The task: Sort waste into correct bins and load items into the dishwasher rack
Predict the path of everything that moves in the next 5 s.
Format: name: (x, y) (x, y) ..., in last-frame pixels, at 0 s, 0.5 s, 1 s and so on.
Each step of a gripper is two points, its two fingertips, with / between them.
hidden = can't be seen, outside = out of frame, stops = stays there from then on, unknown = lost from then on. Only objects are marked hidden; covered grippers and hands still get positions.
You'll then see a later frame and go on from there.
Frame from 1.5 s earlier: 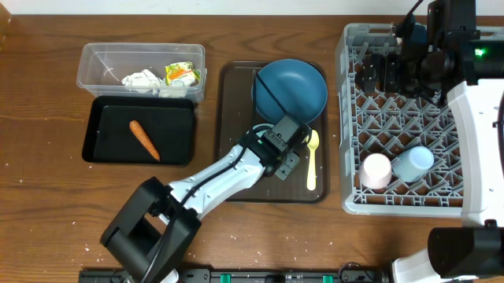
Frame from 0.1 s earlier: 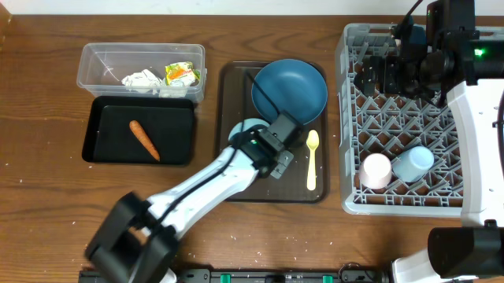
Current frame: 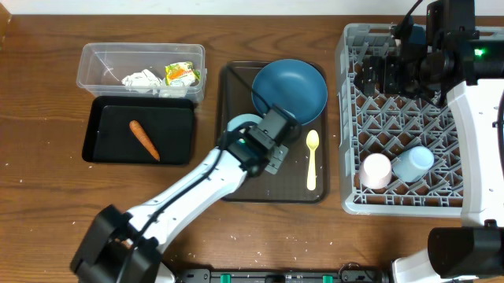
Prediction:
light blue bowl: (247, 135) (214, 127) (181, 118) (155, 112) (161, 112) (147, 112) (145, 114) (147, 114) (148, 112) (180, 100) (238, 136)
white rice: hidden hidden hidden (147, 127) (157, 139) stops
robot's left gripper: (265, 146)/(266, 146) (227, 123)/(228, 123) (174, 107)/(174, 106) (153, 100)/(153, 99) (150, 101)/(150, 100) (132, 100)/(132, 100) (131, 101)/(131, 100) (140, 102)/(140, 101) (135, 99)/(135, 98) (165, 87)/(166, 86) (263, 145)/(264, 145)

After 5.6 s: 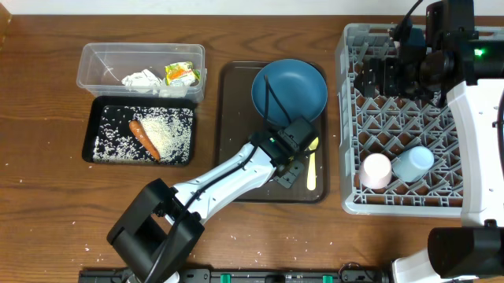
light blue bowl: hidden (264, 158) (264, 158) (264, 158) (263, 158) (260, 160) (313, 75) (425, 16) (414, 31) (402, 47) (389, 62)
robot's left gripper: (277, 165)/(286, 172) (214, 108)/(238, 109) (145, 117)/(169, 108) (141, 119)/(165, 109) (141, 119)/(165, 109) (141, 119)/(165, 109) (136, 121)/(170, 106) stops
robot's right gripper: (355, 83)/(395, 85) (316, 78)/(352, 75) (270, 126)/(288, 123) (279, 144)/(291, 142) (277, 157)/(285, 154) (282, 153)/(282, 153) (345, 73)/(345, 73) (436, 33)/(436, 33) (424, 52)/(424, 52) (408, 56)/(408, 56) (368, 61)/(387, 58)

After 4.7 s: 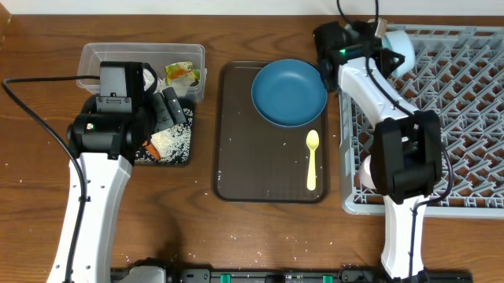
light blue bowl: (398, 53) (383, 68) (383, 68) (383, 68) (383, 68) (383, 68) (383, 68) (383, 68) hidden hidden (383, 68)
dark blue plate: (289, 93) (289, 93) (289, 93) (289, 93) (286, 96) (284, 99) (276, 103) (284, 96) (328, 72) (372, 48) (448, 39)
robot's right gripper: (398, 59)/(403, 59) (353, 64)/(378, 60) (295, 70)/(318, 67) (305, 95)/(323, 97) (311, 112)/(327, 114) (311, 117)/(318, 118) (309, 113)/(311, 113) (298, 106)/(298, 106) (318, 71)/(318, 71) (423, 50)/(423, 50) outside

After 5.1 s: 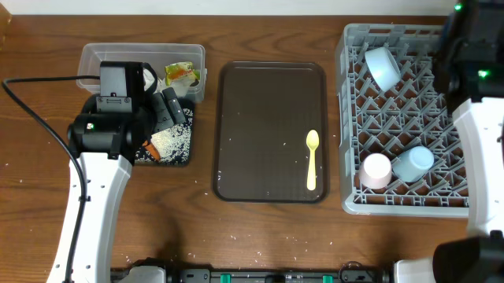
light blue bowl: (383, 68) (383, 68) (383, 68) (383, 68) (383, 68) (383, 68) (383, 69) (383, 76) stops
dark blue plate: (465, 38) hidden hidden hidden hidden (462, 50) (453, 56) (427, 67) stops
robot's right gripper: outside outside outside outside outside (459, 29)/(476, 20) (453, 24)/(489, 9) (426, 15)/(476, 1) (324, 52)/(357, 40) (279, 116)/(307, 111) (293, 144)/(314, 140)

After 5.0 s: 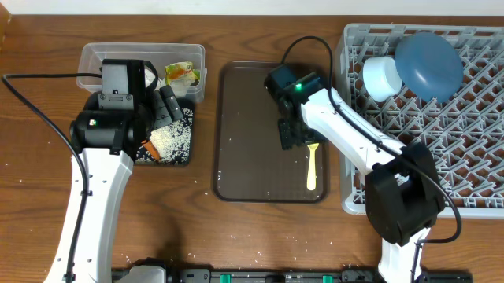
yellow spoon: (312, 160) (312, 160) (311, 159) (308, 158) (315, 130) (376, 116) (365, 130) (358, 156) stops
robot's right gripper: (293, 144)/(314, 140) (301, 156)/(316, 153) (303, 157)/(313, 155) (305, 152)/(306, 152) (309, 124)/(310, 124) (377, 110)/(377, 110) (367, 98)/(380, 97) (347, 93)/(388, 90) (382, 102)/(439, 94) (443, 130)/outside (380, 151)/(425, 154)

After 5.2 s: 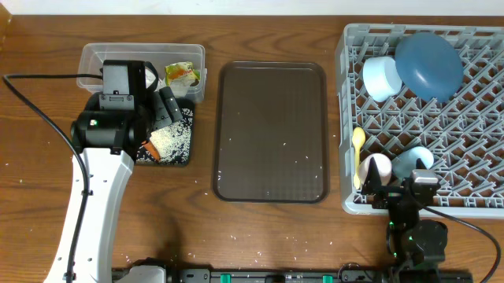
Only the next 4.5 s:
robot's left gripper: (128, 122)/(168, 105) (128, 122)/(168, 105) (128, 122)/(168, 105) (121, 114)/(163, 98) (121, 145)/(163, 136) (127, 162)/(167, 154) (130, 165)/(169, 159) stops

